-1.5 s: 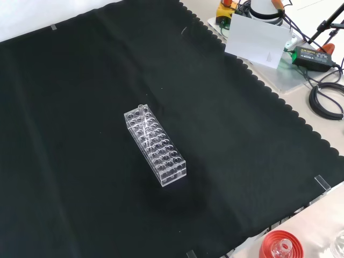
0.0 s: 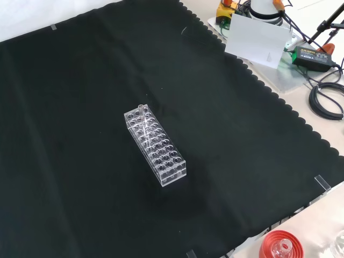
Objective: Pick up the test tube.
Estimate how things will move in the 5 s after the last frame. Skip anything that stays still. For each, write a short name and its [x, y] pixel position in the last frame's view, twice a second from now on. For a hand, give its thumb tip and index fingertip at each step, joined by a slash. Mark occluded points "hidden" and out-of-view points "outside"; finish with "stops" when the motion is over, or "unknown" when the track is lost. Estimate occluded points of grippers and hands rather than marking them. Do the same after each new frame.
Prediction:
white five-fingered robot hand: outside outside [141, 27]/[97, 25] [139, 52]/[96, 57] [141, 74]/[100, 84] [145, 84]/[106, 96] [149, 94]/[112, 108] [160, 98]/[124, 114] [165, 101]/[130, 117] [159, 105]/[126, 120] [157, 107]/[128, 121]

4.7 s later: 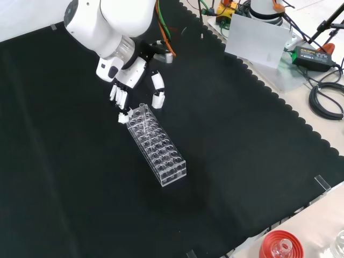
clear glass test tube: [145, 125] [145, 125] [146, 125] [146, 125] [146, 124] [147, 124] [146, 123] [145, 123] [144, 121] [142, 115] [139, 108]
white five-fingered robot hand: [156, 106]/[124, 121] [157, 107]/[130, 120] [157, 108]/[136, 119] [156, 109]/[140, 118] [154, 110]/[142, 116] [151, 111]/[142, 115] [149, 111]/[141, 116] [149, 110]/[141, 116] [148, 108]/[140, 114] [146, 104]/[138, 109] [144, 97]/[135, 103]

